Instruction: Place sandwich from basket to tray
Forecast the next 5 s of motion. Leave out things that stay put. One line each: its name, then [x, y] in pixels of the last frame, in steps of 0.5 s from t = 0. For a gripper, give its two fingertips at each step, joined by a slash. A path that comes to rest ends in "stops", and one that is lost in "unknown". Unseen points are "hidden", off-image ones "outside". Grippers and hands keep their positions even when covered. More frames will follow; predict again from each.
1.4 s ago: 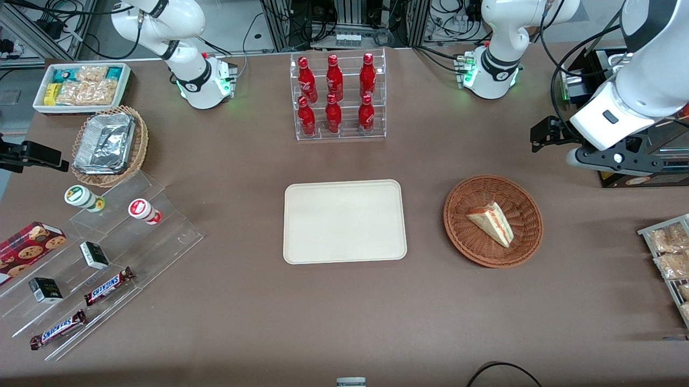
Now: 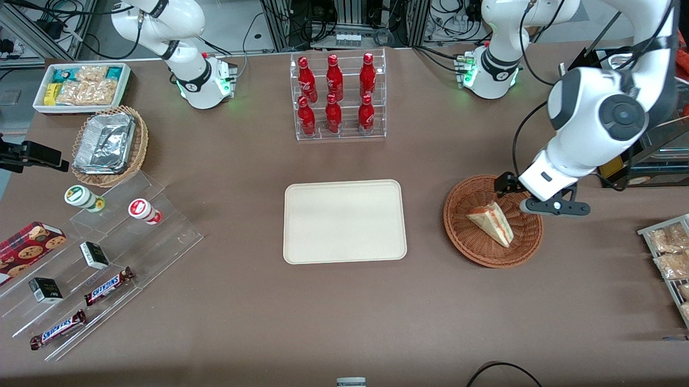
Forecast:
triangular sandwich: [492, 224] [492, 224] [492, 224] [492, 224] [492, 224] [495, 226] [472, 227] [422, 227] [386, 223] [362, 217] [349, 215]
gripper: [500, 195]/[536, 198] [492, 207]/[521, 199] [491, 223]/[507, 201] [487, 225]/[500, 202] [483, 225]/[495, 203] [491, 222]/[495, 215] [474, 219]/[478, 215] [413, 212]/[418, 210] [368, 201]/[373, 200] [349, 197]/[354, 196] [344, 196]/[349, 195]

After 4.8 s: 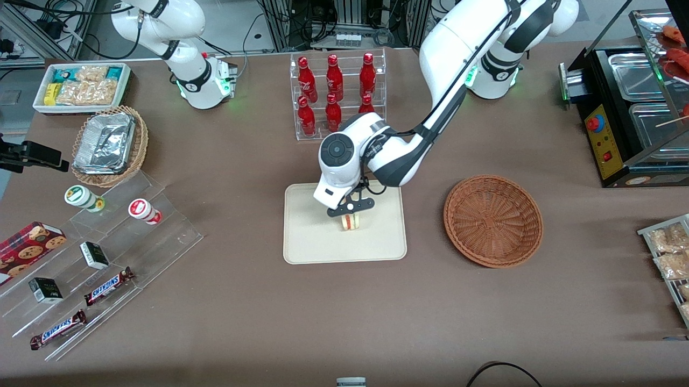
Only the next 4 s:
gripper: [345, 195]/[350, 194] [345, 198]/[350, 197] [343, 205]/[347, 204] [344, 209]/[349, 208] [338, 212]/[351, 208] [323, 211]/[353, 204] [348, 197]/[381, 189] [415, 214]/[451, 206] [477, 199]/[517, 200]

